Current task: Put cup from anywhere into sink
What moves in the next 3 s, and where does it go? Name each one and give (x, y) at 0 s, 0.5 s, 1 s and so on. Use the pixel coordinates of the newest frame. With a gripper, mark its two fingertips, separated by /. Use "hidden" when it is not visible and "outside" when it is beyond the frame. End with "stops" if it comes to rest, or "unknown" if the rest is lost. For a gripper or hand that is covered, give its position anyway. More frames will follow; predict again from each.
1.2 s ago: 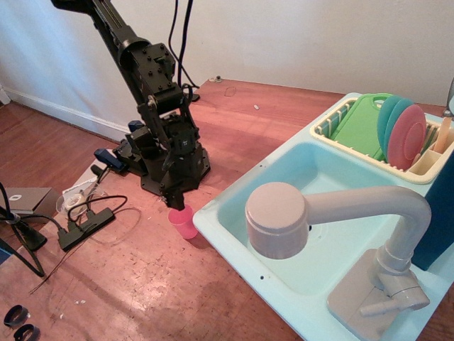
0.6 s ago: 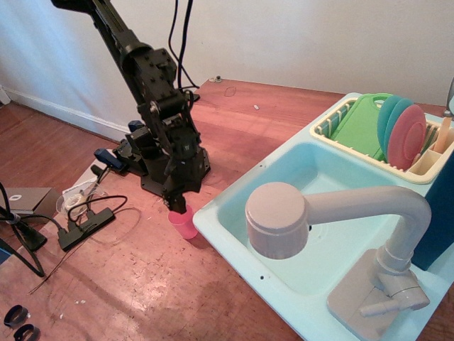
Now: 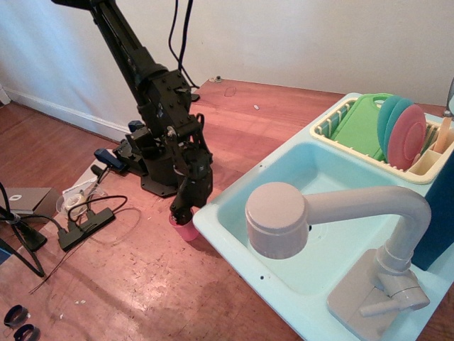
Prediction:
pink plastic cup: (184, 224) (187, 223) (176, 197) (174, 167) (203, 148) (261, 150) (297, 166)
black robot gripper: (180, 225)/(189, 219) (178, 222)/(194, 215) (163, 196)/(182, 188) (160, 164)/(183, 157) (187, 141)/(217, 138) (246, 140)/(274, 137) (288, 158)/(309, 154)

